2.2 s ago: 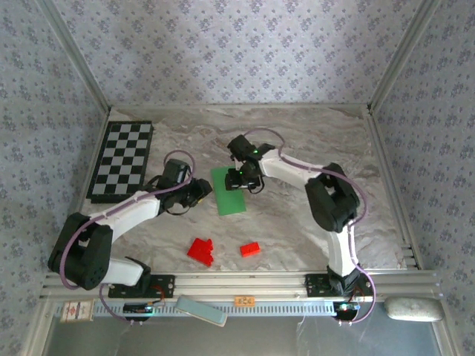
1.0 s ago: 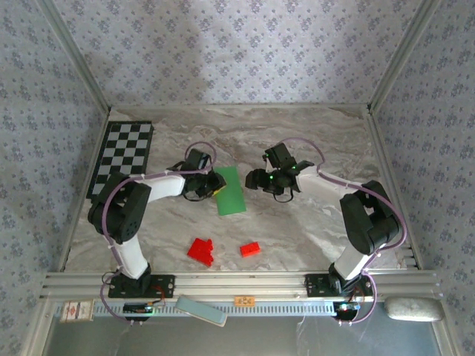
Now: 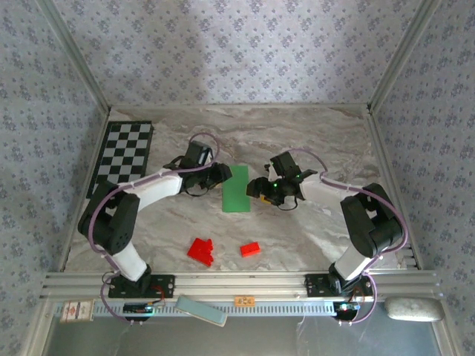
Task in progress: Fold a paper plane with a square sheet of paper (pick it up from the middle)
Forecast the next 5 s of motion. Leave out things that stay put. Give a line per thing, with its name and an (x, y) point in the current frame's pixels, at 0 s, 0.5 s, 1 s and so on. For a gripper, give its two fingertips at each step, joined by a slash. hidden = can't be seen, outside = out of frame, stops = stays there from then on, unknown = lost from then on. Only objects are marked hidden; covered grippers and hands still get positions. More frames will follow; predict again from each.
robot's left gripper: (223, 180)/(230, 176) (225, 190)/(230, 187) (226, 192)/(230, 189) (227, 192)/(230, 188) (227, 192)/(230, 188) (227, 191)/(232, 186) (229, 183)/(233, 180) stops
robot's right gripper: (248, 194)/(261, 199) (246, 196)/(258, 202) (245, 199)/(256, 205) (244, 201)/(253, 206) (245, 201)/(251, 204) (250, 201)/(250, 201) (253, 203)/(253, 203) (242, 197)/(242, 198) (238, 196)/(238, 196) (237, 196)/(237, 196) (247, 201)/(256, 205)

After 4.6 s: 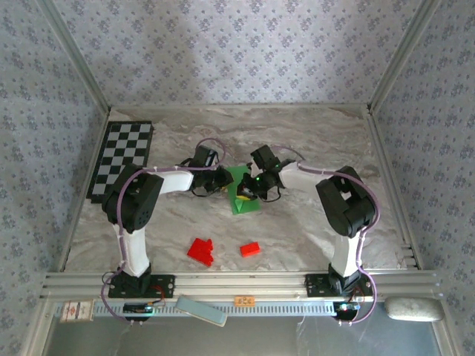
robot's right gripper: (238, 196)/(239, 196) (248, 202)/(256, 206) (255, 205)/(256, 205) (251, 200)/(251, 200) (241, 193)/(241, 193) (237, 195)/(237, 196) stops

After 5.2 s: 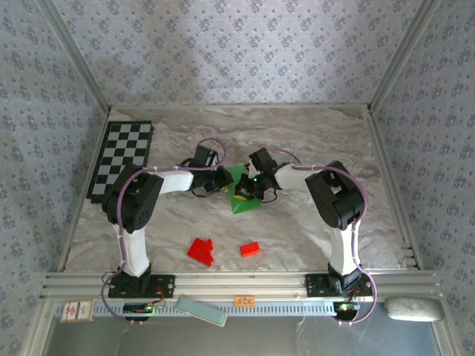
robot's left gripper: (229, 184)/(232, 182) (229, 184)/(232, 182) (224, 182)/(226, 180) (219, 176)/(222, 174) (222, 187)/(225, 185) (229, 187)/(230, 186) (231, 190)/(232, 190) stops

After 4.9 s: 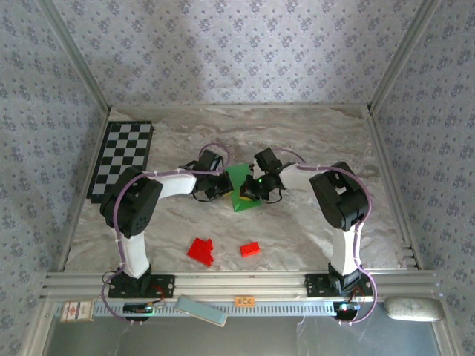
robot's left gripper: (231, 191)/(231, 191) (234, 191)/(236, 190) (240, 199)/(240, 198) (239, 205)/(239, 205) stops

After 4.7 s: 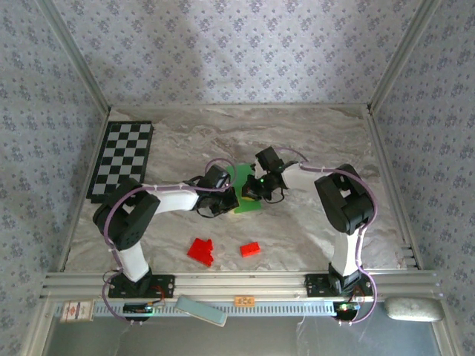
robot's left gripper: (237, 206)/(237, 206) (237, 206)/(237, 206) (236, 207)/(236, 207) (236, 207)/(236, 207) (236, 207)/(236, 207) (240, 203)/(241, 202) (242, 201)/(244, 200) (243, 203)/(243, 202) (230, 215)/(231, 214) (228, 193)/(236, 190) (237, 183)/(239, 182)
robot's right gripper: (243, 197)/(243, 197) (241, 200)/(242, 200) (246, 196)/(246, 196) (261, 176)/(261, 177) (252, 188)/(252, 188) (249, 191)/(249, 191) (249, 191)/(249, 191) (249, 191)/(250, 191) (249, 191)/(249, 191) (246, 175)/(254, 179) (253, 183)/(263, 190)

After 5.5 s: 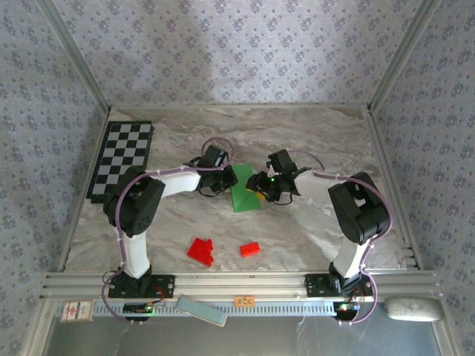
green folded paper: (244, 188) (243, 188) (243, 188) (243, 186) (243, 177) (240, 164) (237, 154) (237, 153) (220, 162) (217, 172) (224, 179)
robot's left gripper: (234, 183)/(235, 182) (232, 186)/(233, 185) (232, 186)/(233, 186) (232, 186)/(233, 186) (209, 169)/(218, 161) (224, 174)/(233, 161) (234, 166)/(237, 160) (234, 163)/(235, 162) (217, 162)/(218, 162) (210, 174)/(211, 174) (230, 185)/(239, 186)
robot's right gripper: (248, 188)/(257, 194) (245, 191)/(253, 196) (243, 193)/(248, 197) (240, 191)/(242, 193) (242, 188)/(243, 189) (239, 161)/(239, 161) (238, 154)/(238, 155) (240, 154)/(242, 158) (265, 154)/(276, 163) (275, 158)/(287, 167) (279, 162)/(292, 171)

